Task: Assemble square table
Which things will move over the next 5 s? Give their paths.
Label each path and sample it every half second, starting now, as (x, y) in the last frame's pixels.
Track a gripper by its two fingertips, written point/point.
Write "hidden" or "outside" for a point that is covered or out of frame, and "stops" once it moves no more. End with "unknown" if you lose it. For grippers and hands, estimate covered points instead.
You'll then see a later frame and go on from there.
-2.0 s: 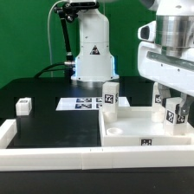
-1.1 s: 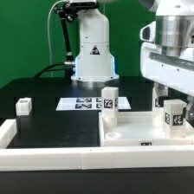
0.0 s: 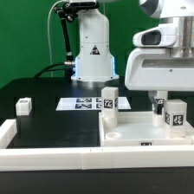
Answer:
white square tabletop: (145, 132) (145, 132) (146, 131) (141, 129) (132, 127) (133, 129) stops
white tagged table leg: (175, 120) (175, 120) (177, 120) (172, 120) (162, 120) stops
white tagged table leg: (110, 107) (110, 107) (111, 106) (111, 104) (113, 100) (111, 103) stops
gripper: (163, 114)/outside (162, 115)/outside (171, 115)/(187, 115) (165, 115)/(181, 116) (154, 114)/(171, 117) (145, 111)/(173, 118) (144, 100)/(178, 106) (109, 86)/(143, 88) (97, 89)/(132, 90) (66, 88)/(100, 90) (46, 91)/(80, 93)

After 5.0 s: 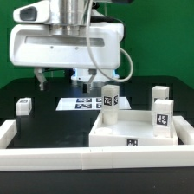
gripper: (46, 91)/(80, 93) (12, 94)/(42, 95) outside/(28, 96) (2, 98)/(30, 100) (11, 103)/(38, 102) (5, 96)/(31, 94) (7, 101)/(33, 98) (7, 106)/(32, 104) (9, 106)/(33, 105) (11, 106)/(35, 105) (18, 106)/(28, 106)

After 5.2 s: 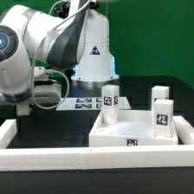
white tagged table leg: (24, 106) (27, 93) (28, 87) (32, 86) (36, 80) (34, 80) (66, 82) (77, 86) (85, 85) (95, 84) (98, 95)
gripper: (18, 106)/(28, 106) (20, 92)/(31, 91) (21, 86)/(33, 85) (27, 87)/(39, 86) (28, 83)/(40, 82) (28, 79)/(41, 80) (61, 82)/(75, 82) (71, 85)/(84, 85) (73, 83)/(87, 84) (90, 84)/(105, 84) (92, 92)/(107, 93)

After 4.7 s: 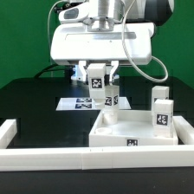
white tagged table leg: (97, 85) (99, 102) (100, 106) (102, 109) (104, 109) (104, 109) (104, 110) (106, 111) (107, 113) stops
gripper: (90, 84)/(105, 84) (92, 100)/(107, 101) (91, 103)/(106, 104) (93, 108)/(108, 109) (95, 106)/(110, 107) (95, 107)/(110, 108) (96, 110)/(111, 111) (95, 113)/(110, 114) (89, 113)/(118, 115) (86, 110)/(120, 112) (85, 94)/(120, 94)

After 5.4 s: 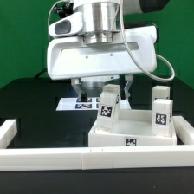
white square tabletop: (133, 129) (133, 129) (133, 129) (134, 129) (137, 128) (140, 127) stops
white tagged table leg: (162, 119) (162, 119) (162, 119) (163, 119) (166, 118) (170, 115) stops
white tagged table leg: (107, 113) (107, 113) (105, 113) (103, 112) (106, 113) (111, 113) stops
white tagged table leg: (161, 105) (161, 105) (161, 105) (161, 105) (159, 104) (156, 103) stops
gripper: (86, 103)/(120, 101) (85, 107)/(119, 104) (92, 106)/(112, 105) (94, 106)/(110, 105) (99, 106)/(112, 107) (106, 106)/(114, 108) (104, 105)/(120, 110) (97, 107)/(127, 108) (96, 107)/(130, 105) (96, 107)/(128, 104) (104, 106)/(119, 105)

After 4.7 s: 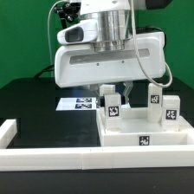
gripper: (101, 107)/(123, 104) (104, 106)/(119, 105) (105, 105)/(118, 107) (108, 105)/(115, 108) (108, 105)/(115, 109) (103, 104)/(123, 109) (100, 106)/(130, 108) (97, 108)/(131, 107) (101, 109)/(124, 107) (105, 108)/(120, 107) (107, 107)/(119, 109)

